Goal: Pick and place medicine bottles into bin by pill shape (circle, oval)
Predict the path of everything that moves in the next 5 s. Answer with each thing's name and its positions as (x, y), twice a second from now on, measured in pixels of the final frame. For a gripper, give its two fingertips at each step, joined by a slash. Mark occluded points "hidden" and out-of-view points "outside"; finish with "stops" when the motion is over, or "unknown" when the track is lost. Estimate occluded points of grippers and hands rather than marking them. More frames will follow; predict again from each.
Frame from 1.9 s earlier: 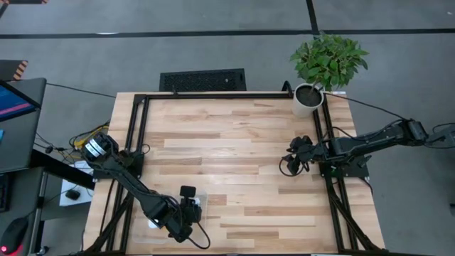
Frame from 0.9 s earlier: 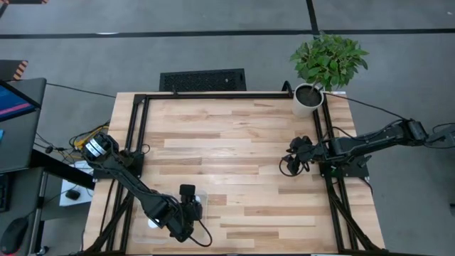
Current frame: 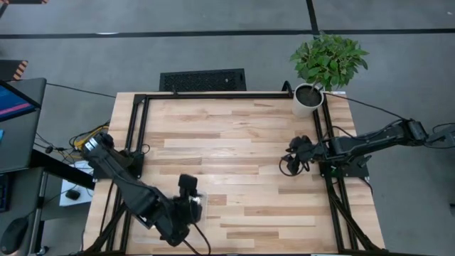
robot's left gripper: (202, 200)/(200, 213) (190, 165)/(190, 179) (173, 163)/(170, 175) (169, 167)/(164, 177) (172, 164)/(169, 174) stops
robot's right gripper: (281, 158)/(286, 151) (281, 141)/(284, 132) (293, 138)/(295, 130) (286, 143)/(286, 135) stops

